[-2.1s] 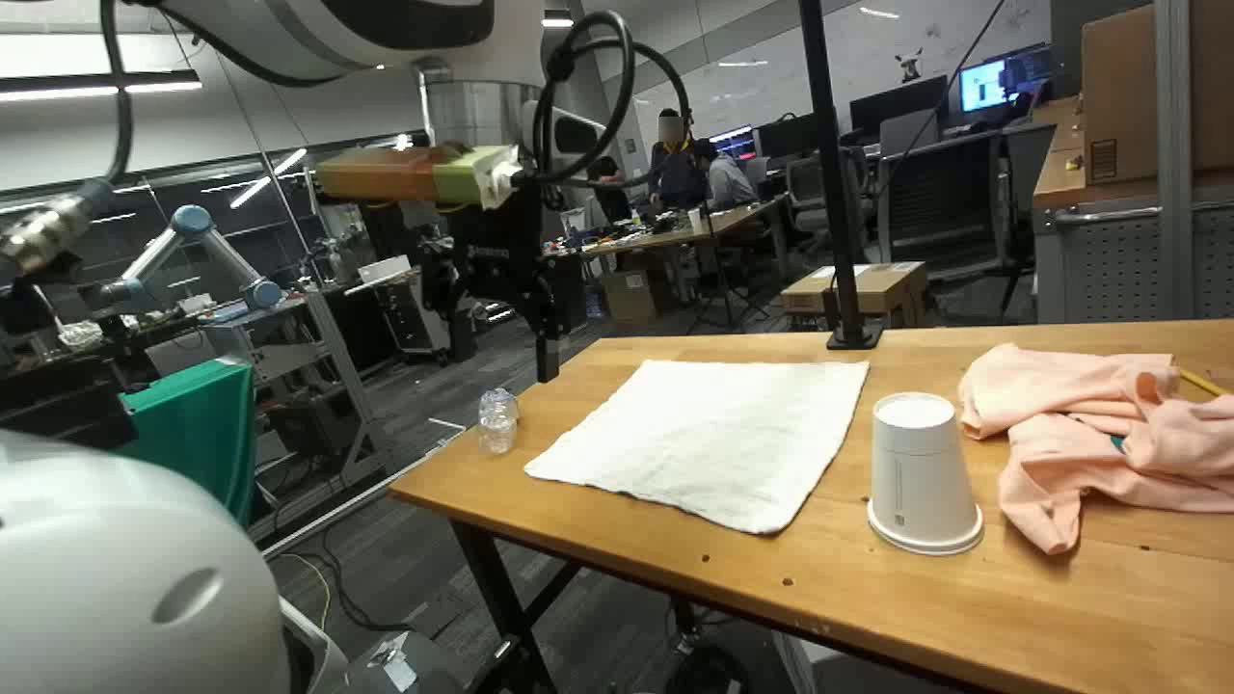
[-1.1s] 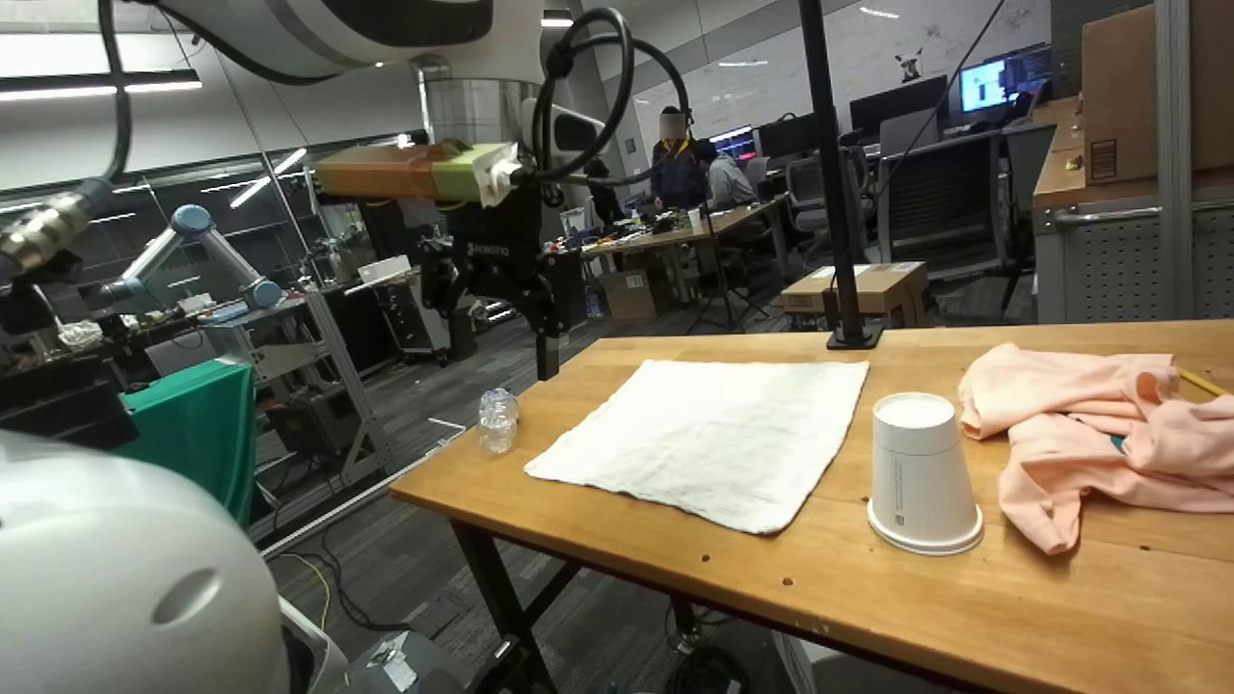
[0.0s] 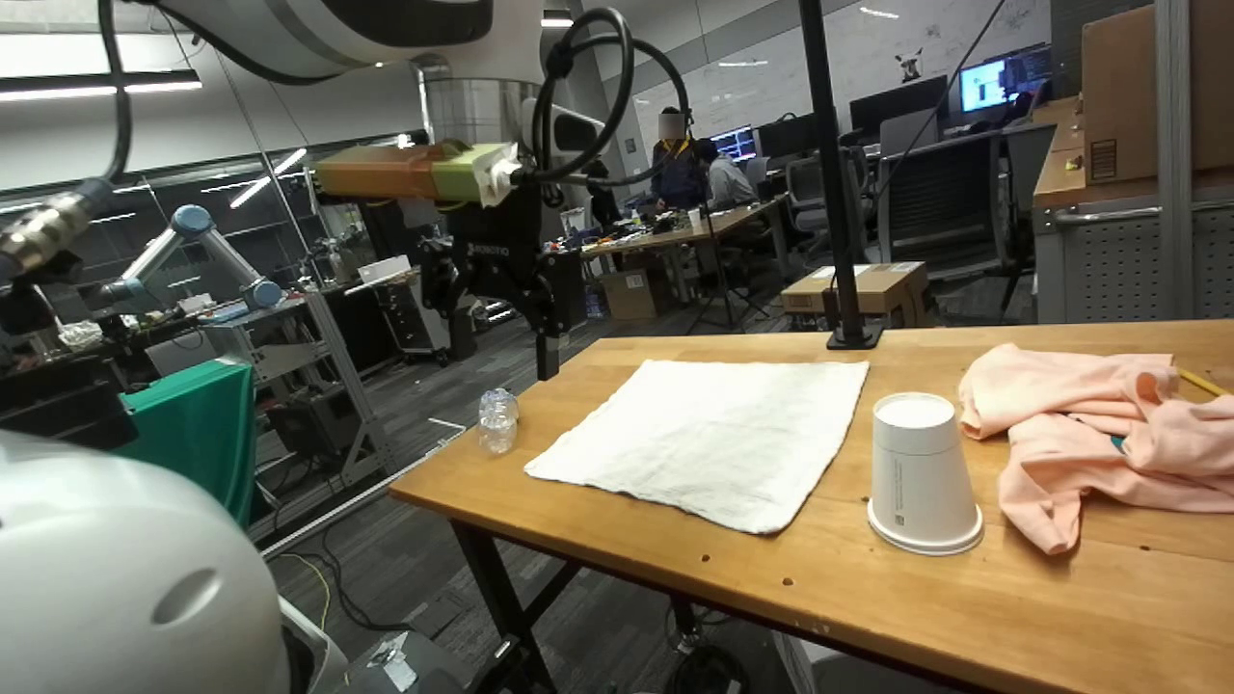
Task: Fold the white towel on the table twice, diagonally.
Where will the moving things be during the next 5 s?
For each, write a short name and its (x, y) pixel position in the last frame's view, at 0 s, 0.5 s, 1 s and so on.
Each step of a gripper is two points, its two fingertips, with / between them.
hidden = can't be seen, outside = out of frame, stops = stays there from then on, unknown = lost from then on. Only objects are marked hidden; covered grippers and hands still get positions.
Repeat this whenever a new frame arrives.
gripper: (550, 375)/(471, 360) (550, 375)/(471, 360) (550, 375)/(471, 360) (550, 377)/(471, 361) (577, 361)/(502, 354) (643, 356)/(568, 360) (749, 365)/(667, 377) (802, 404)/(718, 401) (778, 441)/(703, 423) (776, 471)/(702, 450) (775, 505)/(700, 482)

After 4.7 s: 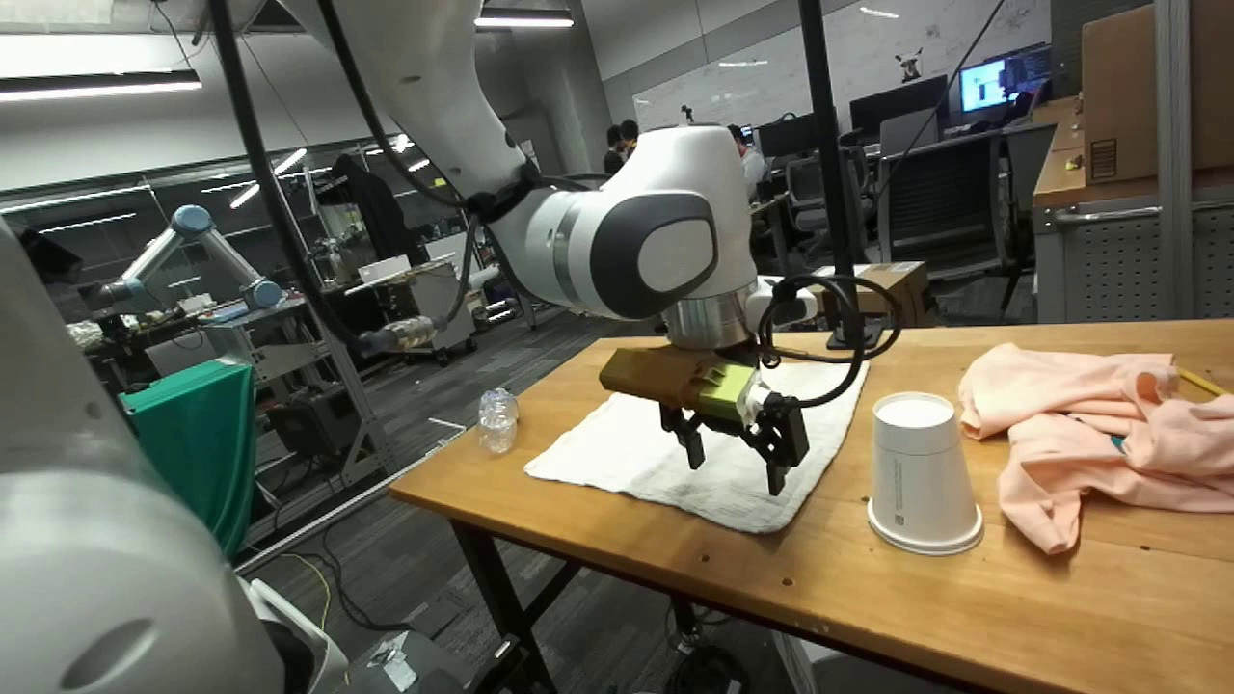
gripper: (775, 488)/(700, 467) (779, 521)/(702, 496) (785, 545)/(707, 516) (781, 543)/(705, 514) (782, 530)/(707, 501) (787, 523)/(712, 496) (787, 529)/(712, 501) (778, 532)/(725, 511) (755, 525)/(745, 521) (753, 514)/(743, 512) (715, 425)/(707, 425)

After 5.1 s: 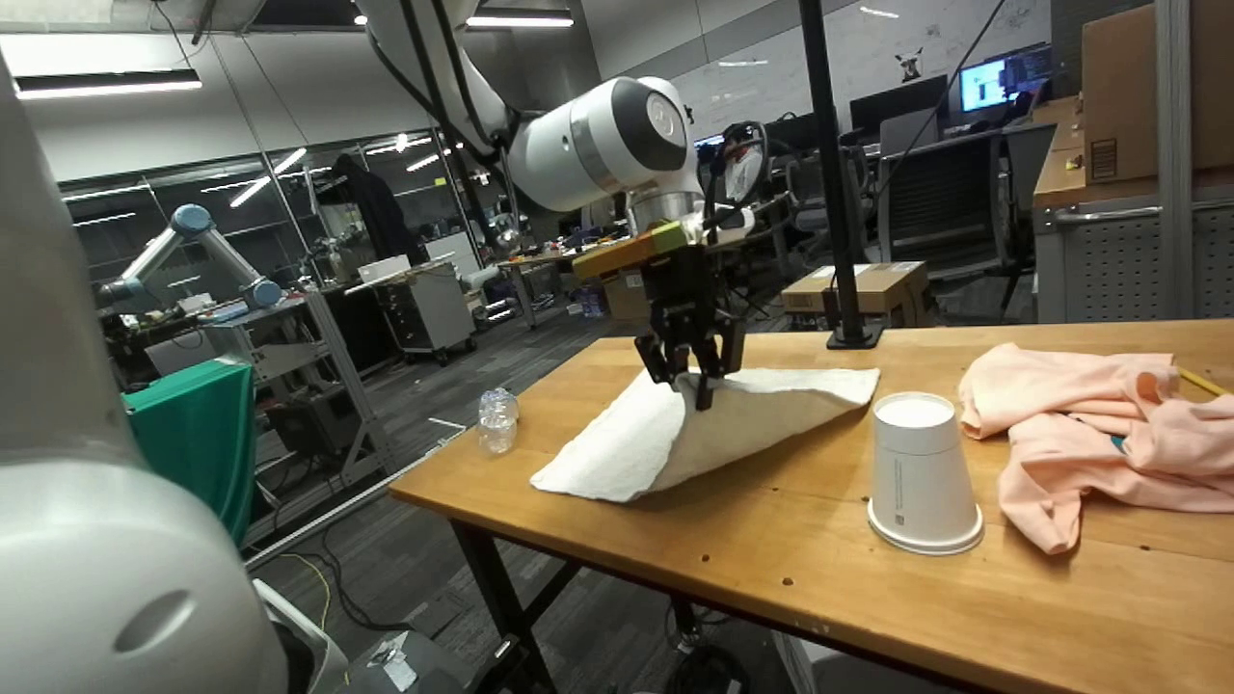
white towel: (694, 424) (696, 411) (690, 397) (667, 387) (667, 403) stops
gripper: (709, 413)/(701, 414) (686, 364)/(680, 366) (660, 334)/(654, 335) (626, 314)/(621, 314) (629, 310)/(601, 312) (672, 294)/(628, 299) (744, 272)/(695, 282) (801, 288)/(748, 295) (806, 307)/(754, 313) (810, 354)/(759, 357) (811, 376)/(761, 379)

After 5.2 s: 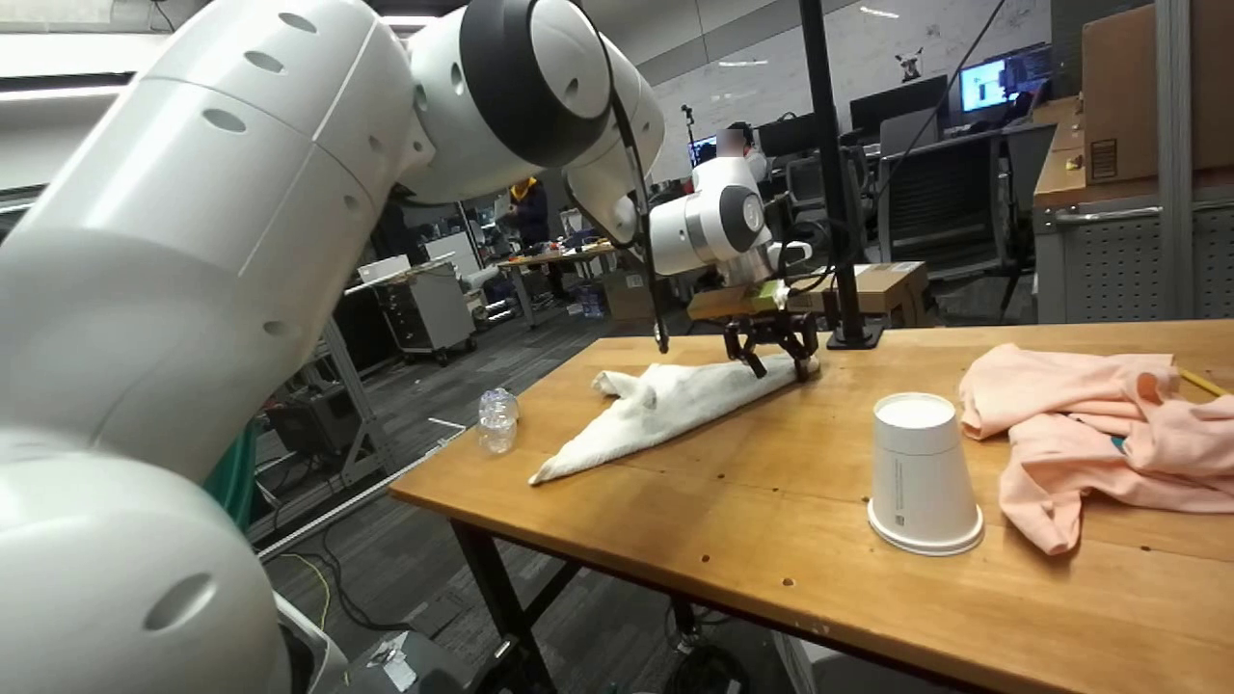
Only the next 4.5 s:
white towel: (667, 403) (667, 401) (672, 396) (682, 388) (672, 393) (646, 401) (628, 412) (631, 424) (634, 436) (634, 436)
gripper: (805, 379)/(764, 381) (784, 372)/(773, 373) (765, 316)/(763, 316) (733, 288)/(731, 289) (693, 328)/(691, 328) (622, 339)/(619, 340) (586, 347)/(575, 353) (591, 336)/(559, 356) (627, 303)/(587, 317) (704, 283)/(641, 282)

